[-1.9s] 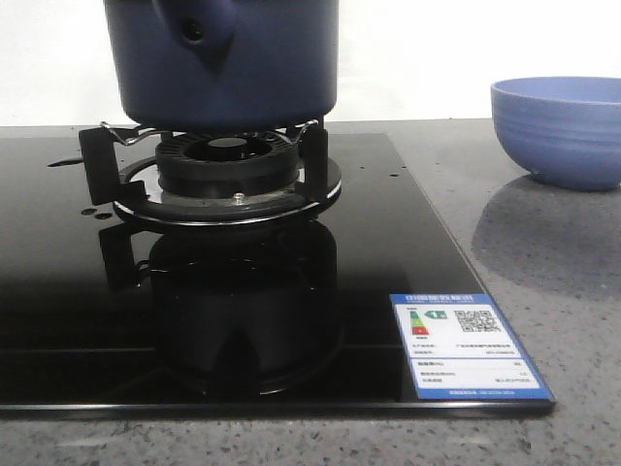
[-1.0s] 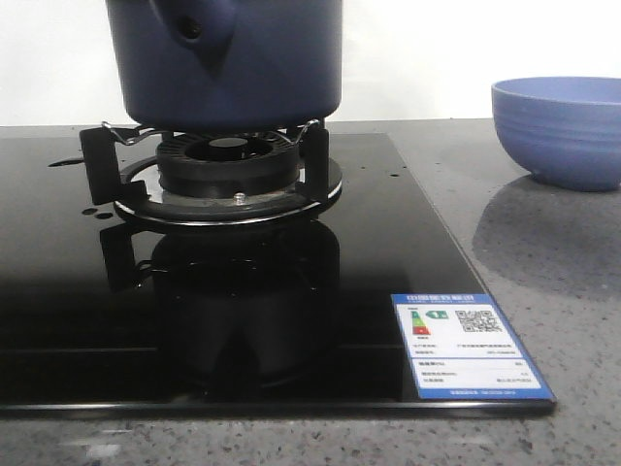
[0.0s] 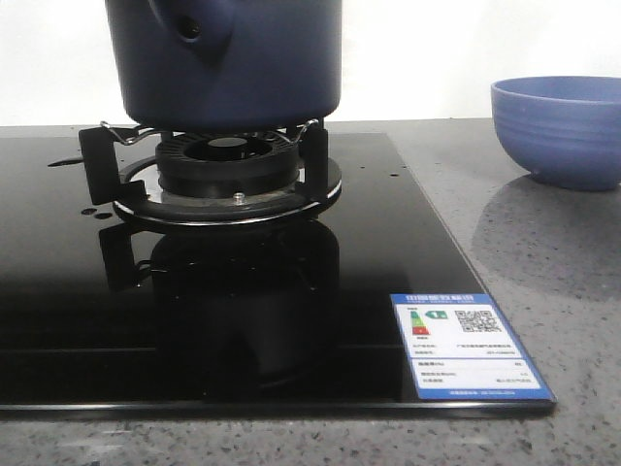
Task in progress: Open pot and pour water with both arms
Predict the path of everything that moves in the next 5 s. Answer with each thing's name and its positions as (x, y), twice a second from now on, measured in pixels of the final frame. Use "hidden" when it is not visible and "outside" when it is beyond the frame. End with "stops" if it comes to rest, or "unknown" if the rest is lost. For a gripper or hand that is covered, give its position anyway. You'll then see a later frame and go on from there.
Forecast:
light blue ribbed bowl: (570, 132) (566, 126) (562, 121) (539, 57) hidden hidden hidden hidden hidden hidden hidden

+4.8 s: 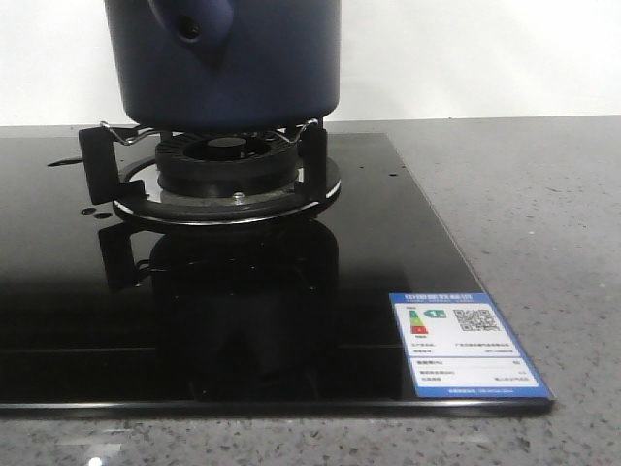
light blue ribbed bowl: hidden hidden hidden hidden (617, 43) (615, 106) (614, 151) stops

